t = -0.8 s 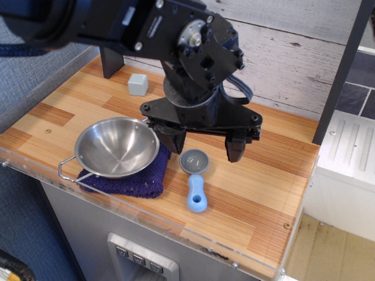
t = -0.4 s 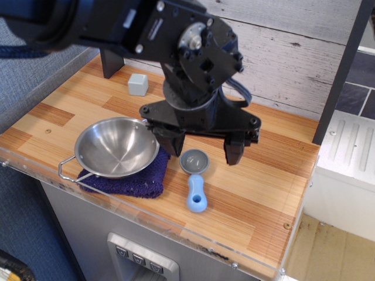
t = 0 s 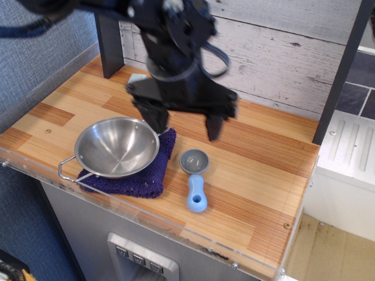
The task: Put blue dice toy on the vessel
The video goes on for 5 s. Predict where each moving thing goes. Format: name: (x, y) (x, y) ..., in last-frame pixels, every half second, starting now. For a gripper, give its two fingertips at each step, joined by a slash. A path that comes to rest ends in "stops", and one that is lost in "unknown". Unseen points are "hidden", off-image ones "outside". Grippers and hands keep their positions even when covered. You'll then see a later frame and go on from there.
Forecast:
light blue cube: (138, 85) (138, 85) (138, 85) (138, 85) (138, 85) (137, 84) (135, 85) (129, 76) (145, 67) (154, 97) (144, 136)
black robot gripper: (160, 133)/(213, 140) (134, 108)/(182, 112) (107, 84)/(150, 84) (100, 78)/(139, 77) (105, 86)/(141, 84) (119, 92)/(147, 90) (125, 97)/(146, 96) (119, 88)/(141, 87) (134, 81)/(159, 80) (142, 112)/(170, 111) (132, 152)/(163, 151)

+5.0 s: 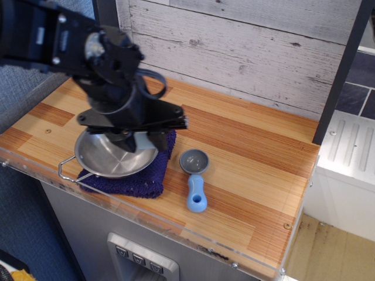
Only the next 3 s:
light blue cube: (144, 136) (133, 143) (124, 149) stops
black robot gripper: (132, 152)/(163, 151) (121, 159)/(150, 157) (112, 166)/(140, 163) (105, 163)/(144, 156) (108, 135)/(153, 130) (115, 101)/(162, 99) (118, 80)/(167, 80)

